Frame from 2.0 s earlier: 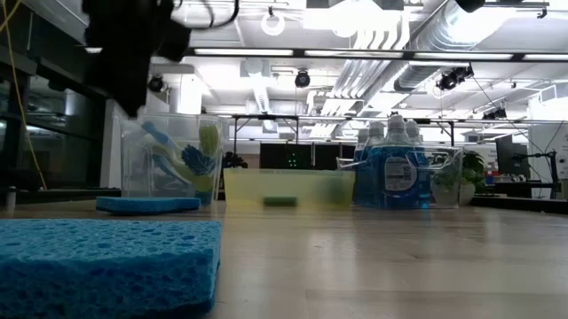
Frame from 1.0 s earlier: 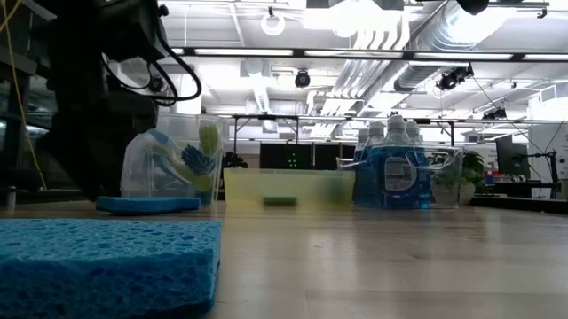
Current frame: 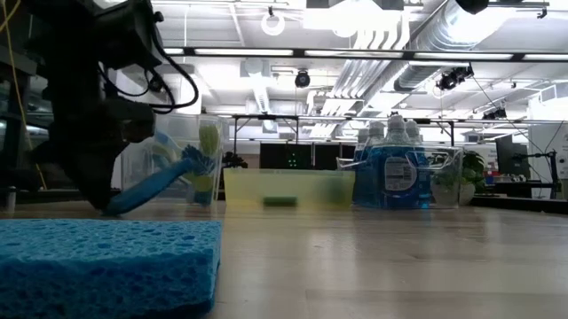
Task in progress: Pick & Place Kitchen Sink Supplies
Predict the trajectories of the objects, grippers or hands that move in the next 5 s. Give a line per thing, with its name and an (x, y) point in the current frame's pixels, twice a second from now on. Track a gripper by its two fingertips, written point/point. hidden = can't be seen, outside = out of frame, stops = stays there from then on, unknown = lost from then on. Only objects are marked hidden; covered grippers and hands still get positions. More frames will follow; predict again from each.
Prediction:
blue sponge: (149, 187) (201, 142) (248, 67) (268, 27) (269, 19) (269, 19) (270, 19) (269, 18) (269, 18) (284, 27) (301, 80)
robot's left gripper: (107, 203)/(107, 203) (164, 160)/(164, 160) (237, 84)/(237, 84) (257, 58)/(257, 58) (259, 52)/(259, 52) (259, 52)/(259, 52) (259, 52)/(259, 52) (261, 52)/(261, 52) (260, 50)/(260, 50) (229, 33)/(229, 33) (212, 5)/outside
robot's right gripper: outside outside outside outside outside/(296, 2) outside/(285, 7) outside/(281, 4) outside (274, 7)/(274, 7) (285, 5)/(285, 5) (304, 63)/(304, 63)

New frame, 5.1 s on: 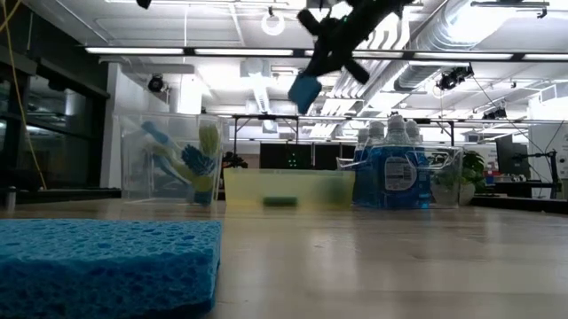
blue sponge: (304, 92) (299, 128) (302, 149) (306, 164) (310, 174) (312, 180) (313, 183) (314, 186) stops
robot's left gripper: outside outside outside outside outside (173, 2)/outside (173, 2)/outside (173, 2)/outside (173, 2)/outside (173, 2)/outside outside
robot's right gripper: (303, 78)/(303, 78) (296, 117)/(296, 117) (299, 139)/(299, 139) (303, 149)/(303, 149) (309, 169)/(309, 169) (308, 169)/(308, 169) (307, 169)/(310, 169) (307, 169)/(315, 169) (303, 167)/(315, 168) (292, 134)/(303, 137) (289, 92)/(299, 97)

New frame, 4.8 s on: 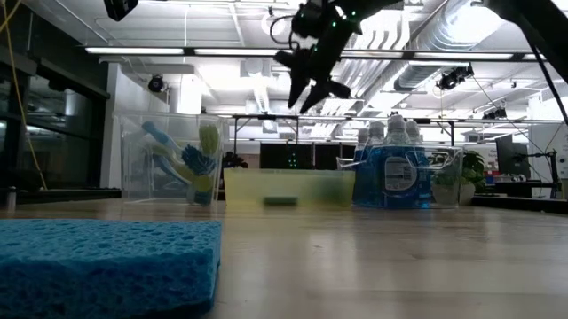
blue sponge: (96, 266) (96, 266) (96, 266) (96, 266) (96, 266) (96, 266) (96, 266) (96, 266) (96, 254) (106, 215) (184, 139)
robot's left gripper: outside outside (139, 24)/(130, 4) (113, 51)/(98, 28) (87, 99)/(42, 29) (40, 169)/outside (33, 214)/outside (17, 241)/outside (24, 268)/outside (29, 263)/(27, 263) (160, 131)/(160, 131)
robot's right gripper: (290, 110)/(300, 114) (301, 64)/(309, 69) (339, 31)/(346, 35) (355, 40)/(364, 43) (376, 27)/(384, 36) outside outside outside outside outside outside

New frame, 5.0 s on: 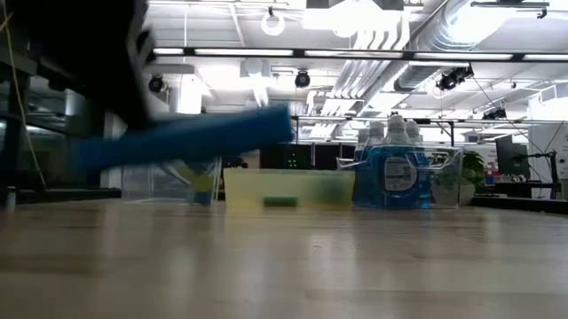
blue sponge: (184, 139) (252, 2) (274, 2) (307, 2) (322, 2) (325, 2) (325, 2) (326, 2) (336, 8) (350, 16) (306, 48)
robot's left gripper: (160, 131)/(160, 131) outside outside outside outside outside outside outside outside outside (140, 19)/(153, 7)
robot's right gripper: outside outside outside outside outside outside outside outside outside (370, 4)/(370, 4) (322, 35)/(322, 35)

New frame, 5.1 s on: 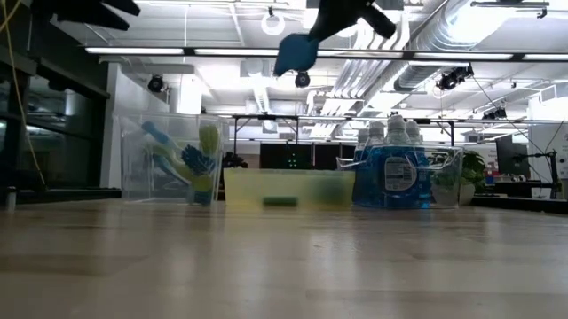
blue sponge: (296, 55) (285, 90) (288, 113) (291, 139) (290, 158) (298, 164) (299, 166) (299, 170) (296, 183) (295, 188) (295, 188)
robot's left gripper: (134, 24)/(145, 10) outside outside outside outside outside (116, 13)/outside (120, 13)/(120, 12) (130, 36)/(129, 35) (131, 68)/(131, 67) (136, 73)/(136, 72)
robot's right gripper: (313, 42)/(313, 42) (295, 78)/(295, 78) (296, 105)/(296, 105) (298, 129)/(298, 129) (294, 149)/(294, 149) (304, 154)/(304, 154) (307, 156)/(307, 156) (305, 157)/(308, 157) (301, 156)/(310, 157) (290, 130)/(299, 133) (290, 60)/(295, 65)

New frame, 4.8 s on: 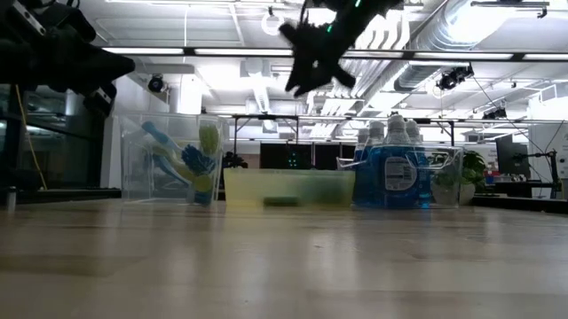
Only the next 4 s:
robot's right gripper: (286, 95)/(293, 99) (284, 19)/(289, 28) (317, 13)/(318, 27) (401, 31)/(398, 44) (428, 47)/(422, 60) (447, 67)/(439, 80) (448, 77)/(442, 88) stops

